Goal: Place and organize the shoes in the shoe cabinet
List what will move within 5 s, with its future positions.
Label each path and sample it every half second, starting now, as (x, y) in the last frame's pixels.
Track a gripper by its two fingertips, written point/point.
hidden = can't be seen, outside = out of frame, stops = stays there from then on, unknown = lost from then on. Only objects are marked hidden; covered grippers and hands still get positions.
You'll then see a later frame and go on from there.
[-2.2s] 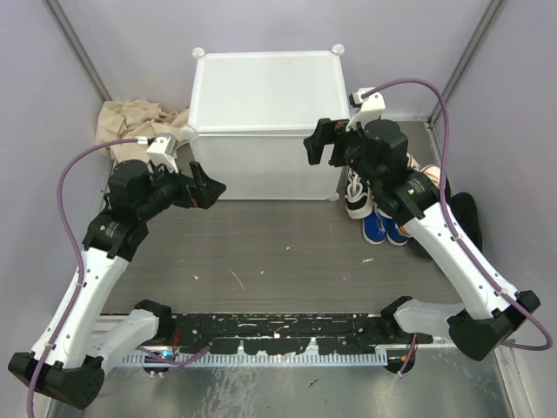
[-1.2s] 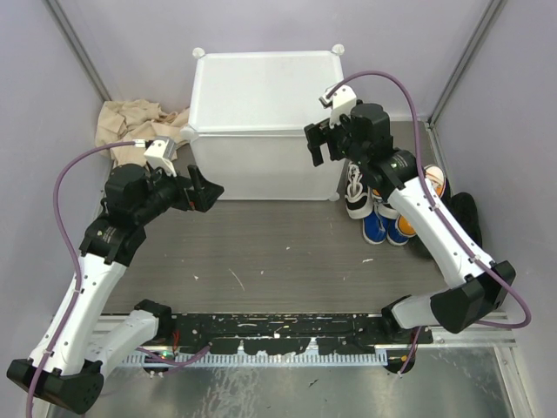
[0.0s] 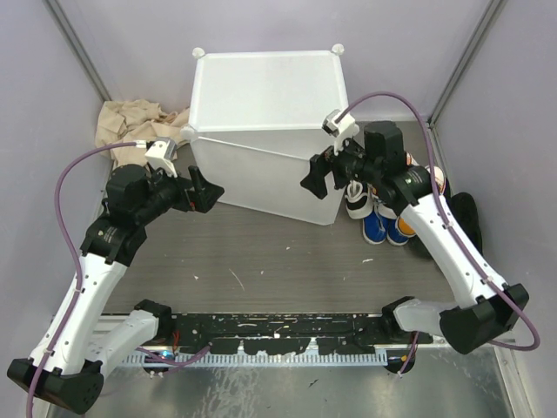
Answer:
white cabinet door: (265, 179) (255, 206) (241, 218) (213, 229) (178, 235) stops
orange sneaker: (393, 177) (393, 177) (393, 177) (393, 177) (393, 177) (393, 177) hidden (385, 172) (385, 180) (357, 216) (314, 244)
robot's left gripper: (194, 182)/(222, 187) (175, 168)/(204, 178) (178, 164)/(206, 175) (179, 161)/(205, 174) (188, 169)/(214, 180) (187, 174)/(213, 187) (189, 175)/(215, 187) stops
robot's right gripper: (301, 183)/(323, 162) (296, 231)/(304, 203) (298, 214)/(322, 202) (220, 295)/(235, 268) (297, 210)/(329, 205) (369, 182)/(400, 192) (384, 174)/(407, 184) (393, 190)/(396, 191) (406, 197)/(406, 197) (373, 232)/(373, 233) (322, 254)/(322, 253)

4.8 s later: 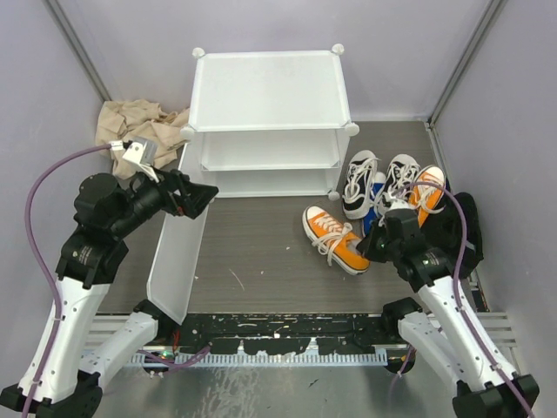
orange sneaker: (336, 240) (289, 247) (273, 250) stops
orange sneaker: (421, 201) (421, 201) (421, 201) (420, 202) (417, 203) (414, 204) (374, 220) (326, 238) (309, 227) (308, 233) (308, 233)
robot's right gripper: (358, 247)/(358, 247) (296, 251)/(297, 251) (318, 212)/(351, 214) (387, 199)/(417, 212) (398, 210)/(418, 221) (405, 211)/(406, 211) (352, 217)/(353, 217) (324, 251)/(325, 251) (306, 242)/(309, 240) (290, 247)/(312, 232) (291, 259)/(314, 246)

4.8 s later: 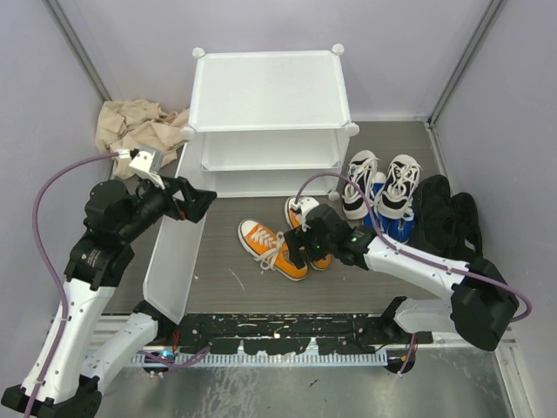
orange sneaker: (273, 250) (273, 251) (272, 252) (282, 250) (282, 236) (288, 195) (288, 164) (289, 150) (289, 146) stops
orange sneaker: (308, 233) (307, 233) (306, 233) (309, 240) (309, 228) (315, 190) (317, 163) (318, 150) (318, 145) stops
robot's right gripper: (291, 258)/(313, 244) (294, 258)/(317, 247) (289, 262)/(311, 253) (301, 257)/(302, 256) (305, 249)/(305, 249) (309, 211)/(310, 211) (307, 180)/(308, 180) (304, 162)/(304, 162) (298, 153)/(311, 151) (290, 148)/(321, 143) (301, 151)/(332, 146)

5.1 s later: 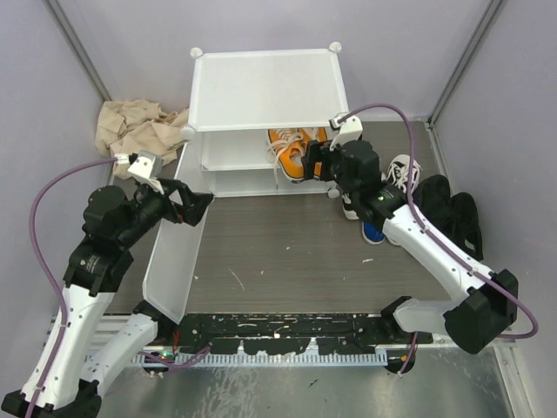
orange sneaker: (317, 143) (317, 142) (317, 141) (318, 135) (317, 127) (317, 122) stops
robot's right gripper: (303, 158)/(332, 152) (308, 166)/(328, 162) (322, 164)/(324, 163) (327, 155)/(329, 154) (324, 145)/(326, 145) (323, 140)/(326, 140) (324, 138)/(328, 138) (313, 140)/(338, 136) (292, 161)/(316, 151) (290, 167)/(303, 161) (298, 156)/(300, 156)

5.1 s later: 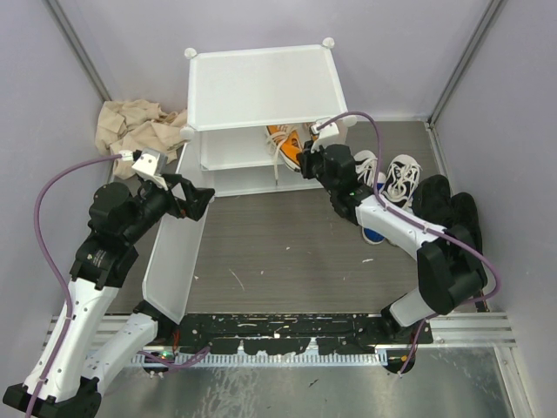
orange sneaker: (284, 137) (291, 125) stops
black and white sneaker: (359, 185) (359, 185) (359, 185) (359, 185) (359, 185) (357, 188) (355, 193) (320, 215) (259, 250) stops
robot's right gripper: (299, 154)/(301, 154) (300, 145)/(302, 144) (301, 142)/(308, 141) (298, 137)/(320, 133) (333, 174)/(366, 174) (349, 192)/(375, 197) (365, 204)/(366, 204) (338, 233)/(339, 233) (266, 247)/(287, 239) (354, 197)/(382, 202) (378, 200)/(405, 204)

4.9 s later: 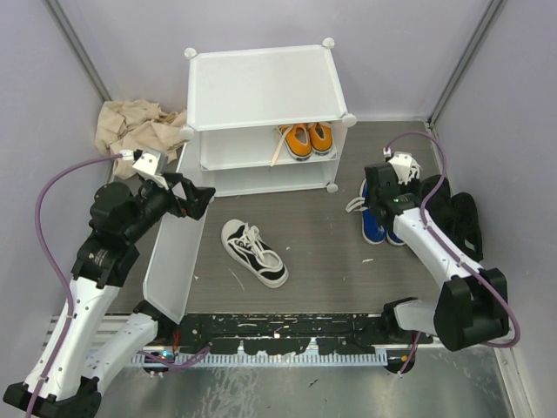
black and white sneaker: (255, 253) (255, 253) (255, 253) (255, 253) (255, 253) (252, 254) (252, 254) (252, 254) (253, 253) (256, 242) (250, 200)
black and white sneaker: (399, 186) (399, 188) (396, 194) (362, 214) (305, 232) (280, 235) (280, 235) (280, 235) (277, 237) (280, 226) (275, 187)
robot's left gripper: (183, 176)/(213, 188) (183, 176)/(213, 188) (183, 176)/(213, 188) (183, 176)/(213, 188) (182, 176)/(213, 187) (182, 176)/(213, 187) (182, 176)/(213, 187) (182, 176)/(213, 187) (182, 176)/(213, 187) (182, 176)/(213, 187) (175, 185)/(206, 196)
robot's right gripper: (379, 200)/(406, 205) (386, 196)/(404, 200) (397, 196)/(399, 197) (373, 219)/(376, 219) (319, 232)/(321, 232) (295, 246)/(301, 243) (279, 246)/(301, 231) (271, 257)/(292, 241) (269, 257)/(282, 247) (282, 242)/(283, 242) (265, 188)/(267, 187)

